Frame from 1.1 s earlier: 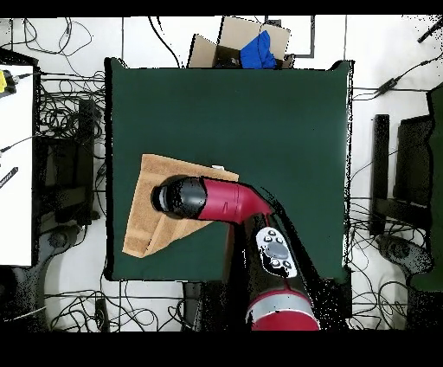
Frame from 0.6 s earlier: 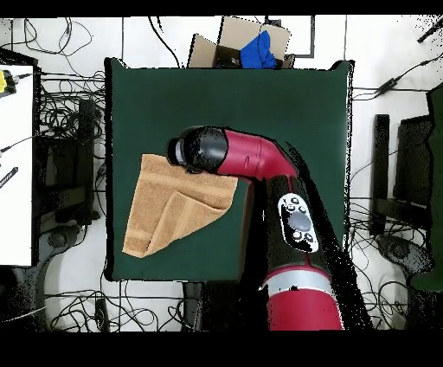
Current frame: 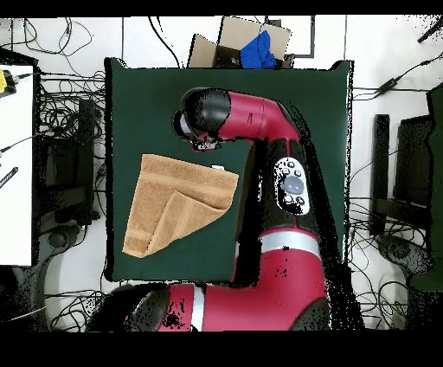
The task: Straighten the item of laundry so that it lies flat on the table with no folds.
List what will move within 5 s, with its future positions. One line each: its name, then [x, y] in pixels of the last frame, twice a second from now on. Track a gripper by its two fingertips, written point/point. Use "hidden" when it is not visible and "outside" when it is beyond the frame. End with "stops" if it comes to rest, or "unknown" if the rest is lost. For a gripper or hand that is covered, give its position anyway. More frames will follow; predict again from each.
gripper: [205, 130]/[207, 144] [204, 121]/[206, 134] [205, 118]/[207, 131] [207, 108]/[209, 121] [208, 107]/[210, 121] [208, 119]/[210, 132] [211, 119]/[213, 132] [212, 126]/[214, 138] [211, 135]/[212, 146] [208, 138]/[210, 150] [207, 131]/[208, 144]

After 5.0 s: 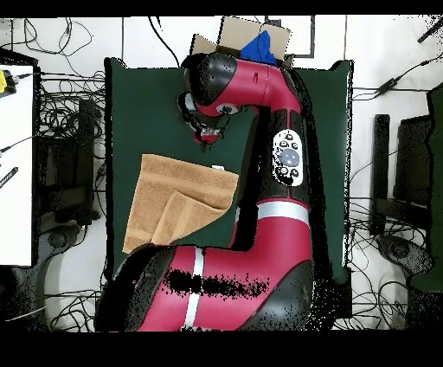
tan towel: [174, 201] [174, 201] [174, 201] [174, 201] [174, 201] [174, 201] [174, 201] [173, 202] [168, 207] [166, 211] [164, 211]
gripper: [207, 132]/[208, 145] [208, 131]/[210, 145] [210, 136]/[212, 148] [209, 147]/[211, 159] [208, 159]/[210, 171] [208, 168]/[210, 180] [208, 183]/[209, 195] [202, 191]/[203, 203] [192, 199]/[193, 212] [192, 209]/[193, 221] [195, 201]/[197, 213]

